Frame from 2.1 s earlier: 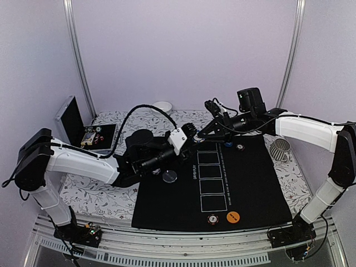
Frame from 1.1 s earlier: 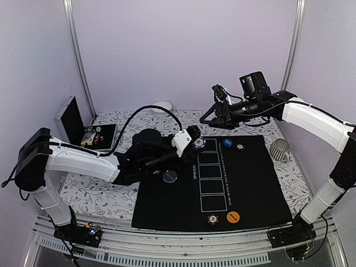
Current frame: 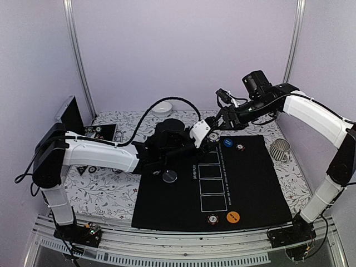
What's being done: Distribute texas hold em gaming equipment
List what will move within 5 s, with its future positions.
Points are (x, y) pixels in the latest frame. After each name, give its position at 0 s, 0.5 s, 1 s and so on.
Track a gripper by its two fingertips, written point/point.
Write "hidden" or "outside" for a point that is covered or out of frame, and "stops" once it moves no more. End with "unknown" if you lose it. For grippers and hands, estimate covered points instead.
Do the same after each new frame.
white and blue poker chip stack: (214, 137) (217, 144) (220, 150) (218, 158) (213, 165) (213, 166) stops
left gripper: (215, 142)/(212, 133) (218, 148)/(215, 140) (221, 155)/(218, 147) (219, 162)/(216, 154) (214, 169)/(212, 161) (214, 170)/(211, 161) (213, 173)/(211, 161) (213, 168)/(209, 154) (191, 155)/(190, 149) (163, 145)/(165, 140) (159, 144)/(162, 140)
right gripper: (213, 121)/(219, 128) (223, 127)/(231, 133) (232, 133)/(243, 137) (234, 140)/(243, 144) (231, 147)/(240, 150) (227, 151)/(235, 154) (223, 153)/(230, 156) (217, 147)/(225, 151) (216, 148)/(224, 152) (206, 163)/(216, 165) (206, 167)/(217, 167)

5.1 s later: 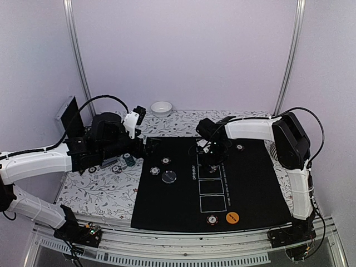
white and blue poker chip stack: (212, 167) (212, 167) (216, 166) (227, 160) (234, 157) (237, 156) stops
left gripper: (159, 144)/(162, 140) (155, 143)/(158, 139) (153, 144)/(156, 140) (150, 145)/(153, 140) (148, 144)/(152, 139) (147, 144)/(151, 140) (142, 147)/(145, 141) (118, 155)/(119, 139) (117, 170)/(118, 157) (121, 173)/(121, 163) (120, 172)/(120, 165)
right gripper: (206, 168)/(217, 167) (207, 169)/(216, 167) (212, 167)/(220, 164) (223, 161)/(231, 158) (230, 157)/(238, 155) (232, 156)/(241, 153) (230, 153)/(243, 150) (229, 143)/(240, 141) (229, 139)/(240, 138) stops

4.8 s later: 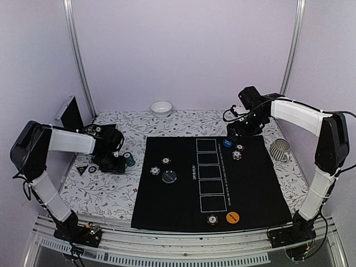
left gripper: (120, 172)/(121, 165) (119, 172)/(120, 165) (119, 171)/(120, 164) (146, 179)/(150, 172) (165, 194)/(168, 187) (184, 210)/(187, 203) (195, 221)/(200, 212) (192, 206)/(199, 196) (162, 170)/(169, 159) (129, 154)/(133, 142) (129, 162)/(132, 153)
right gripper: (230, 139)/(240, 138) (230, 139)/(240, 138) (230, 139)/(240, 138) (231, 139)/(240, 138) (231, 139)/(241, 138) (231, 140)/(241, 139) (231, 141)/(241, 140) (233, 135)/(241, 136) (237, 124)/(244, 129) (240, 118)/(247, 126) (240, 120)/(247, 127)

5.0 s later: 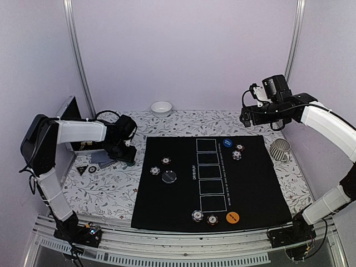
left gripper: (129, 162)/(132, 154) (129, 159)/(132, 151) (130, 157)/(132, 150) (138, 168)/(142, 160) (146, 179)/(151, 171) (153, 188)/(160, 180) (165, 169)/(176, 157) (130, 144)/(134, 131) (133, 157)/(135, 146) (130, 158)/(132, 151) (130, 158)/(132, 152)

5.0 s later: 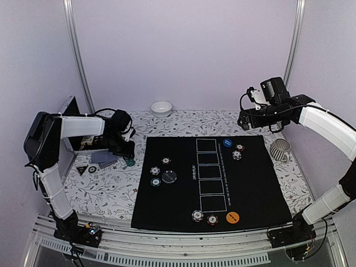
green poker chip stack: (129, 159) hidden hidden hidden hidden hidden (205, 159) (207, 154) stops
left gripper: (130, 159)/(132, 152) (152, 151)/(156, 144) (180, 162)/(186, 156) (195, 168)/(200, 161) (197, 169)/(202, 161) (198, 172)/(201, 160) (199, 175)/(199, 158) (201, 172)/(199, 152) (210, 163)/(205, 150) stops
right gripper: (238, 123)/(245, 130) (234, 121)/(244, 128) (223, 129)/(234, 134) (212, 150)/(219, 156) (204, 158)/(208, 164) (202, 158)/(206, 163) (203, 157)/(206, 161) (205, 151)/(208, 155) stops

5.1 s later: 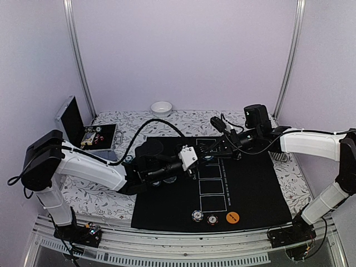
green poker chip stack: (208, 156) (207, 158) (207, 159) (206, 159) (216, 156) (244, 145) (250, 153) (245, 160) (239, 165) stops
left gripper: (211, 161)/(207, 151) (210, 163)/(206, 153) (209, 164)/(206, 154) (209, 164)/(205, 155) (208, 166)/(203, 152) (200, 168)/(196, 148) (192, 169)/(188, 147) (189, 169)/(186, 147) (188, 169)/(184, 147) (186, 168)/(182, 145) (184, 164)/(179, 141)
right gripper: (204, 152)/(207, 156) (204, 147)/(210, 152) (204, 151)/(209, 155) (204, 154)/(209, 159) (213, 153)/(216, 157) (243, 143)/(244, 147) (250, 150)/(252, 155) (245, 158)/(247, 162) (239, 162)/(241, 166) (240, 162)/(243, 167) (243, 161)/(248, 167)

